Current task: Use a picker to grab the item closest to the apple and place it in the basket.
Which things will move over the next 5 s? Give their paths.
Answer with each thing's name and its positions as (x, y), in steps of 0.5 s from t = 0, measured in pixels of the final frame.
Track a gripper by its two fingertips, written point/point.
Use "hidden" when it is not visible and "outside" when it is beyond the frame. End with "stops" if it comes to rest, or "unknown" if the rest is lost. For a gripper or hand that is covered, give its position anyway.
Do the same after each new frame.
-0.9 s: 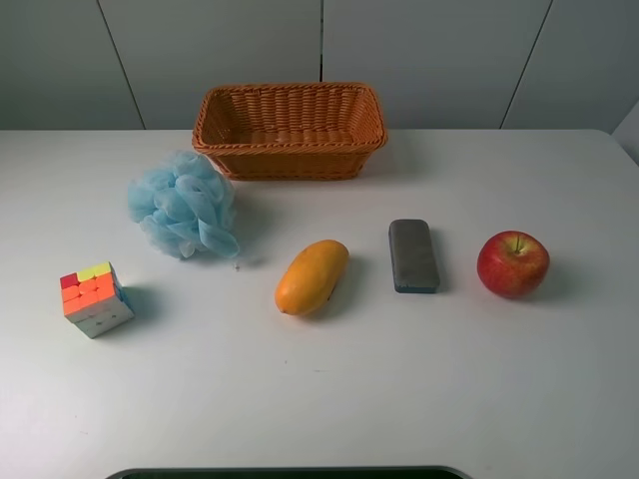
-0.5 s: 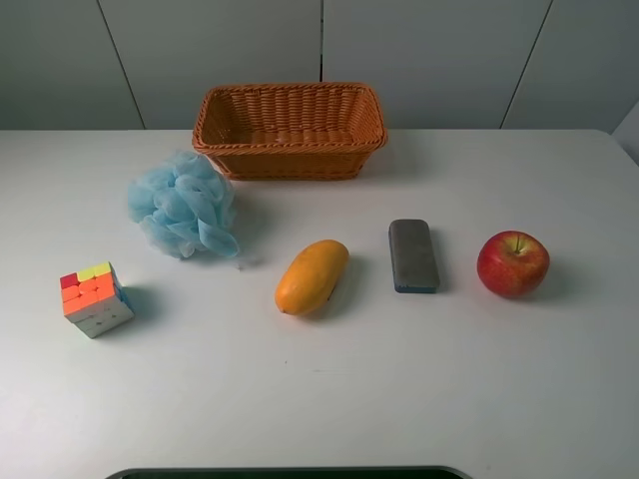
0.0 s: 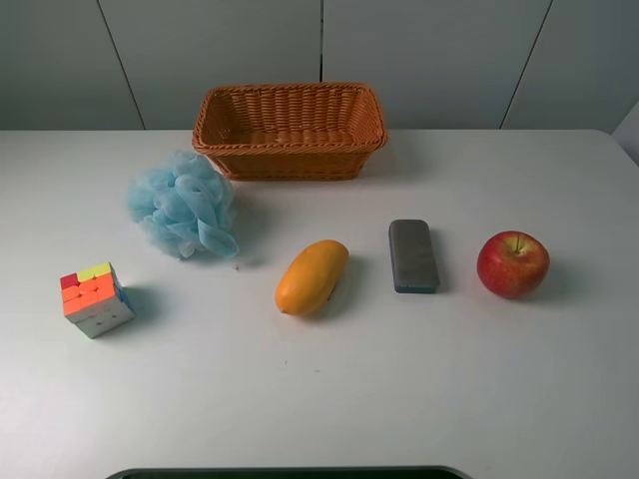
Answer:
gray and blue eraser: (413, 255) (413, 255) (413, 255) (413, 255) (413, 255) (413, 255) (413, 256) (413, 259) (402, 220) (381, 134) (357, 88)
black robot gripper: outside outside (441, 171)/(535, 153) (393, 200)/(476, 186) (370, 237)/(444, 224) (368, 258)/(439, 244) (369, 267)/(437, 254) (381, 266)/(433, 254) (376, 225)/(422, 214) (355, 141)/(403, 129) (333, 92)/(378, 82)

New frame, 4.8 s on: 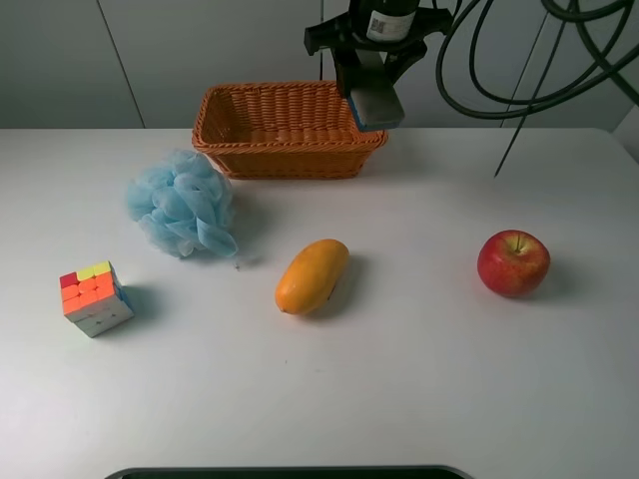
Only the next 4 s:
gray and blue eraser: (370, 89) (343, 87) (328, 98) (322, 123) (318, 137) stops
black robot gripper: (344, 97)/(392, 85) (321, 86)/(362, 79) (309, 91)/(347, 87) (302, 103)/(349, 97) (308, 83)/(370, 74) (352, 46)/(430, 30) (471, 51)/(535, 33) (635, 119)/(637, 105) outside

